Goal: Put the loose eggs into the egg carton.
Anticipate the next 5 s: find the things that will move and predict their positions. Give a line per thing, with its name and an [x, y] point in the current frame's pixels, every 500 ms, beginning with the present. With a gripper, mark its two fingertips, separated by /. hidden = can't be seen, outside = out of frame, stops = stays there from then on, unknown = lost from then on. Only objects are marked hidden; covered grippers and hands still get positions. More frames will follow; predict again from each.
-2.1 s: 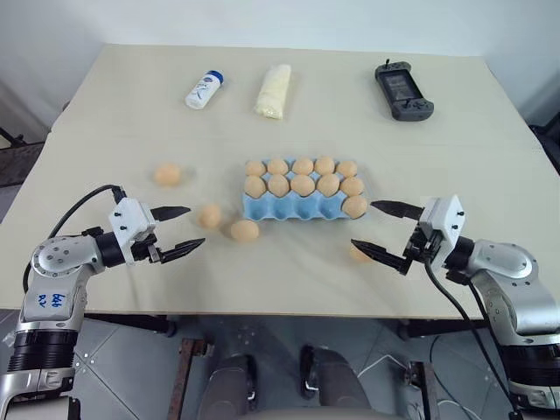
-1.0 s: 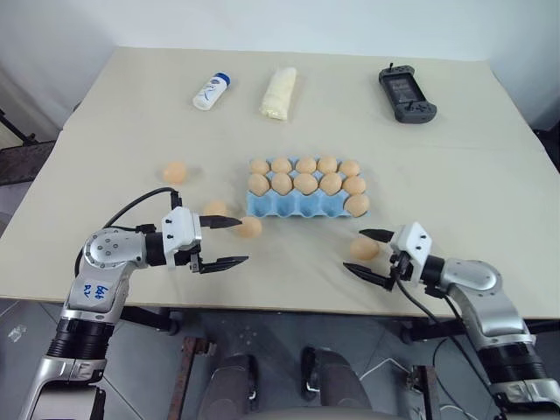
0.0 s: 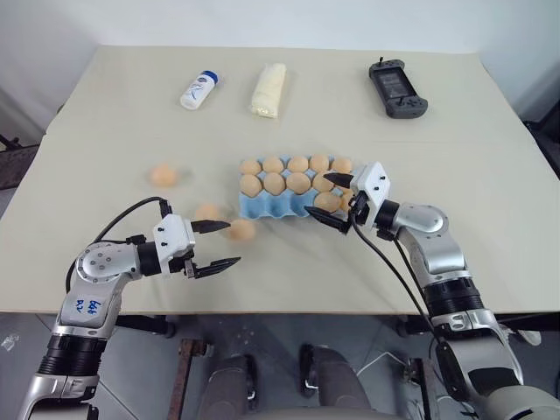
brown egg: [327, 202] [330, 202] [328, 202] [331, 202] [339, 203] [345, 204] [340, 203] [336, 201] stops
brown egg: [241, 230] [244, 229] [242, 228] [241, 235] [269, 222] [309, 197] [317, 193] [310, 202] stops
brown egg: [207, 216] [211, 213] [209, 213] [208, 210] [217, 198] [225, 183] [219, 183] [216, 187] [209, 195] [204, 202] [205, 202]
brown egg: [164, 176] [169, 174] [167, 175] [170, 174] [180, 171] [188, 169] [181, 171] [178, 172] stops
left gripper: [231, 225]/[242, 257] [185, 222]/[203, 254] [214, 220]/[234, 253] [246, 216]/[266, 245] [273, 203]/[293, 227] [311, 184]/[329, 205] [321, 178]/[334, 202] [283, 182]/[299, 219] [177, 204]/[204, 233] [172, 195]/[202, 220] [199, 188]/[224, 207]
right gripper: [323, 176]/[304, 207] [344, 199]/[331, 239] [350, 212]/[339, 252] [348, 214]/[336, 253] [356, 216]/[342, 254] [372, 219]/[354, 255] [393, 225]/[368, 258] [385, 212]/[359, 248] [366, 205]/[345, 241] stops

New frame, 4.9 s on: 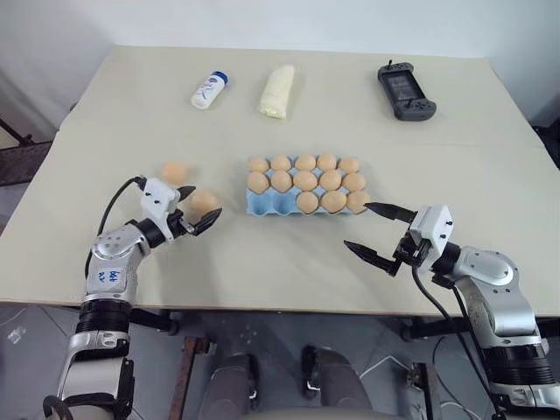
brown egg: [204, 203] [210, 200] [272, 179] [289, 200] stops
brown egg: [175, 173] [174, 173] [180, 171] [181, 171] [174, 173] [178, 171] [174, 173] [184, 173] [202, 185] [214, 192] [227, 198]
left gripper: [196, 187]/[222, 208] [211, 189]/[229, 201] [277, 168]/[291, 187] [290, 174]/[304, 204] [179, 190]/[207, 215] [132, 196]/[169, 208] [161, 158]/[193, 167] [181, 158]/[203, 166] [193, 156]/[212, 168] [199, 163]/[216, 179] [205, 171]/[220, 189]
right gripper: [363, 205]/[343, 241] [365, 202]/[342, 238] [367, 205]/[343, 240] [374, 210]/[347, 244] [355, 193]/[332, 232] [346, 198]/[325, 235] [346, 197]/[325, 235] [348, 199]/[325, 236] [349, 201]/[327, 238] stops

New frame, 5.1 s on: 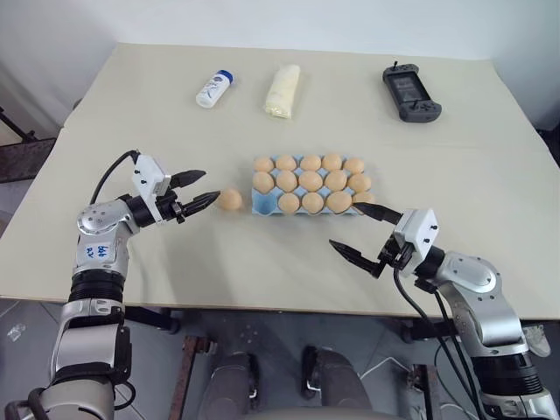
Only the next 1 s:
brown egg: [229, 199] [230, 204] [245, 193]
left gripper: [207, 172]/[220, 192] [231, 189]/[241, 206] [252, 180]/[260, 197]

